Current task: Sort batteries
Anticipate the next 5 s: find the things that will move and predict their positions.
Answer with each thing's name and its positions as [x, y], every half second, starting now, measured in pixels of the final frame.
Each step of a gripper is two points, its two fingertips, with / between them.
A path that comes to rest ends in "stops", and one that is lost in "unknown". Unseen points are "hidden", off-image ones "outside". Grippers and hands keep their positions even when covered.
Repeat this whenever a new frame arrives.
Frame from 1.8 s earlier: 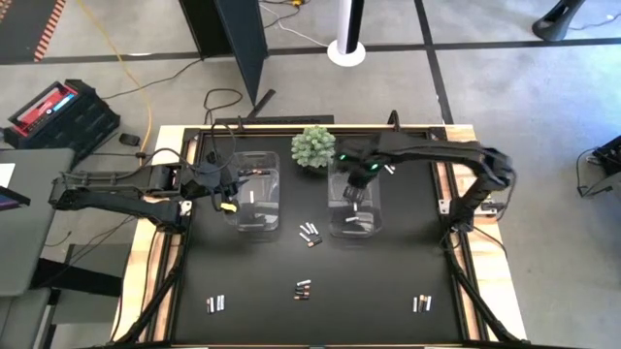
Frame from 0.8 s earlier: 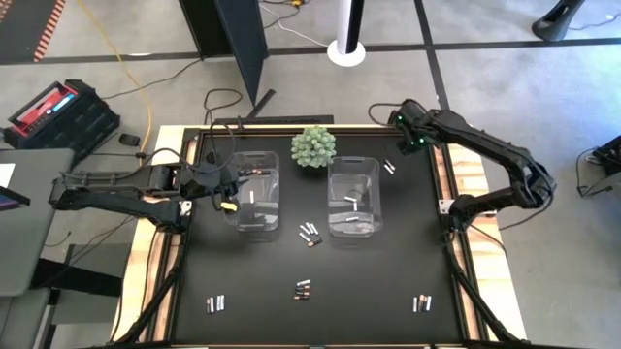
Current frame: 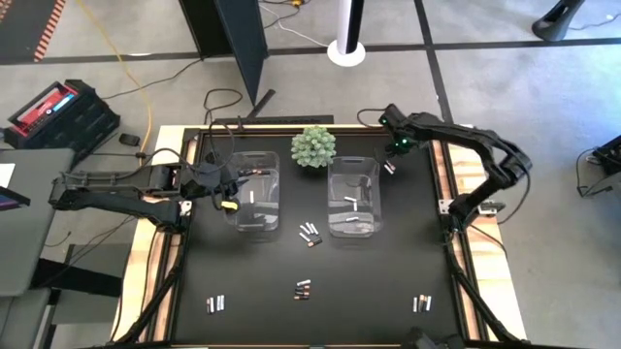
black and copper battery: [390, 165] [390, 165] [390, 165] [390, 167] [389, 169] [392, 168] [395, 167] [398, 166] [403, 158] [387, 158] [330, 177]
right gripper: [386, 153]/[396, 157] [376, 157]/[389, 164] [376, 158]/[392, 163] [372, 164]/[390, 170] [378, 168]/[391, 170] [382, 168]/[394, 168] [386, 168]/[397, 167] [390, 169]/[400, 166] [399, 162]/[406, 159] [384, 164]/[390, 162] [326, 182]/[333, 183]

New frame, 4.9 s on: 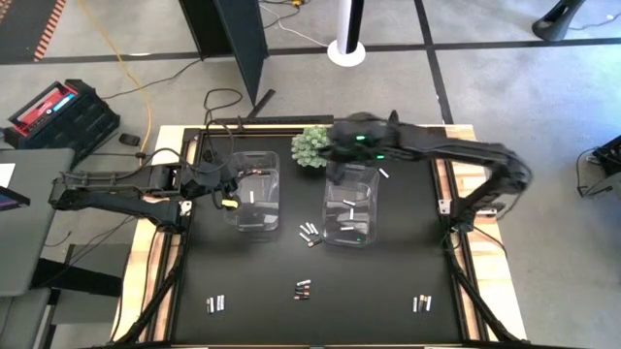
black and copper battery: [336, 174] [308, 188] [280, 201] [267, 208] [270, 206] [271, 205] [272, 203] [273, 192] [273, 186] stops
left gripper: [245, 174]/[239, 169] [238, 173]/[232, 168] [231, 172]/[226, 166] [226, 172]/[222, 166] stops
right gripper: [332, 179]/[339, 180] [304, 192]/[311, 193] [277, 204]/[283, 206] [263, 211]/[270, 212] [266, 209]/[273, 210] [267, 208]/[274, 209] [266, 207]/[277, 207] [266, 196]/[278, 197] [286, 166]/[296, 169] [327, 159]/[336, 163] [369, 152]/[376, 158]

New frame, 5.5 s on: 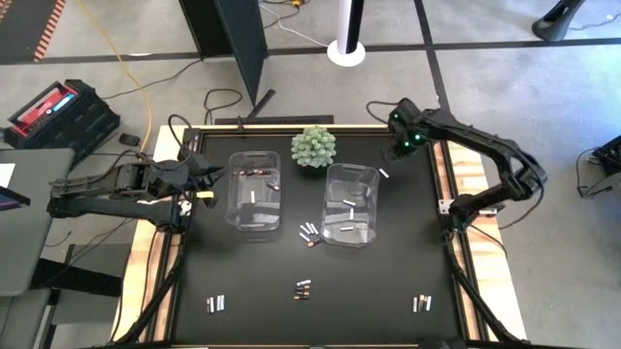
clear plastic container: [350, 206] [350, 206] [349, 211] [348, 217] stops
white battery: [383, 174] [383, 174] [384, 174] [384, 174] [384, 174] [386, 174] [387, 173] [389, 173] [393, 170] [397, 167] [392, 172]
right gripper: [386, 158]/[395, 162] [375, 172]/[385, 176] [369, 174]/[385, 177] [364, 177]/[384, 177] [364, 177]/[384, 177] [367, 178]/[387, 177] [372, 177]/[389, 175] [377, 174]/[392, 174] [383, 172]/[396, 171] [388, 170]/[399, 168] [386, 177]/[394, 174]

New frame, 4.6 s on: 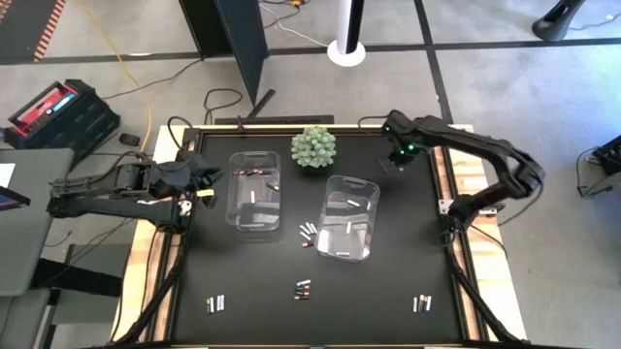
white battery: [398, 167] [390, 174] [358, 199] [335, 219] [332, 232] [333, 234] [342, 229] [342, 229] [342, 229] [342, 229] [344, 224]
right gripper: [389, 170]/[400, 168] [385, 178]/[392, 175] [354, 201]/[360, 202] [331, 220]/[339, 223] [328, 233]/[336, 236] [327, 235]/[338, 238] [323, 222]/[338, 225] [373, 187]/[380, 197] [374, 196]/[383, 203] [374, 196]/[381, 200] [373, 192]/[377, 194]

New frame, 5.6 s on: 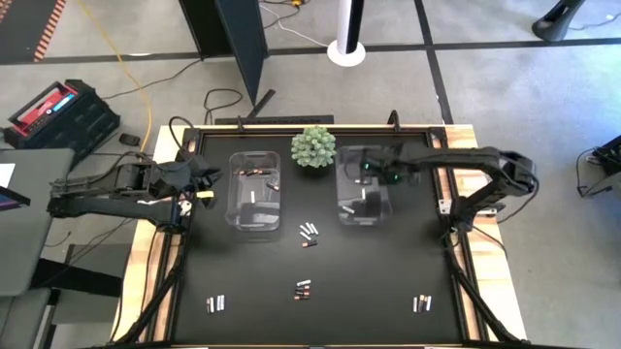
clear plastic container: [362, 185] [365, 173] stops
left gripper: [223, 174]/[220, 168] [223, 174]/[220, 168] [223, 174]/[220, 168] [223, 174]/[220, 168] [224, 176]/[221, 169] [224, 186]/[217, 180] [222, 200]/[210, 195] [234, 195]/[220, 191] [241, 191]/[228, 188] [245, 191]/[230, 189] [245, 194]/[235, 192]

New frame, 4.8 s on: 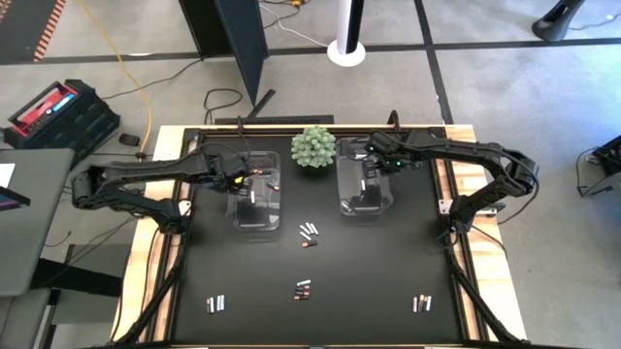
left gripper: [247, 195]/[232, 192] [245, 193]/[239, 192] [249, 187]/[243, 186] [248, 186]/[242, 185] [248, 186]/[241, 185] [248, 185]/[240, 184] [241, 184]/[230, 183] [226, 190]/[217, 187] [226, 189]/[220, 184] [230, 188]/[227, 182] [227, 192]/[226, 185]
right gripper: [367, 174]/[373, 174] [367, 175]/[373, 175] [368, 177]/[374, 177] [369, 170]/[375, 170] [368, 170]/[376, 170] [368, 171]/[377, 170] [369, 176]/[382, 174] [375, 191]/[388, 189] [368, 202]/[379, 200] [359, 201]/[370, 198] [361, 193]/[373, 188]

